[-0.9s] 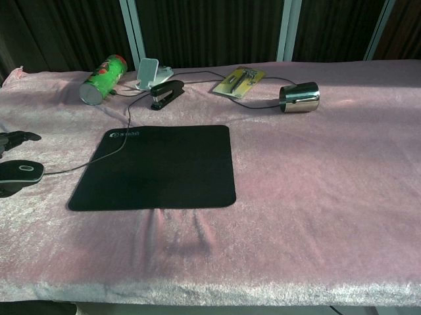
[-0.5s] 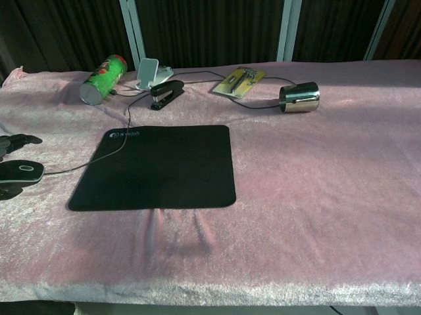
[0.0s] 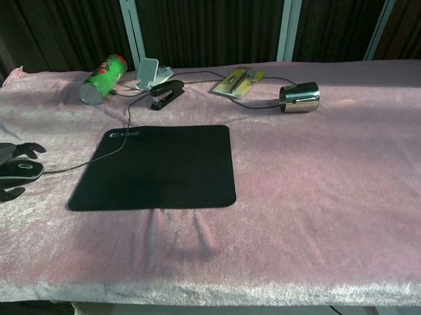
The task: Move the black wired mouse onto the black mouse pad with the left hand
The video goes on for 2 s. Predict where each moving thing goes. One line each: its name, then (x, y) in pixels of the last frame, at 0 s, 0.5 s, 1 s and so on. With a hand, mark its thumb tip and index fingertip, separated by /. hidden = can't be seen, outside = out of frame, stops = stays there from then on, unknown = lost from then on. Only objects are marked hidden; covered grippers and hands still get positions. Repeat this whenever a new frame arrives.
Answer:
black wired mouse: (16, 172) (21, 159) (89, 152) (140, 157) (139, 175)
left robot hand: (24, 189)/(45, 151) (33, 173)/(48, 150) (99, 168)/(115, 144) (150, 173)/(163, 142) (147, 190)/(162, 136)

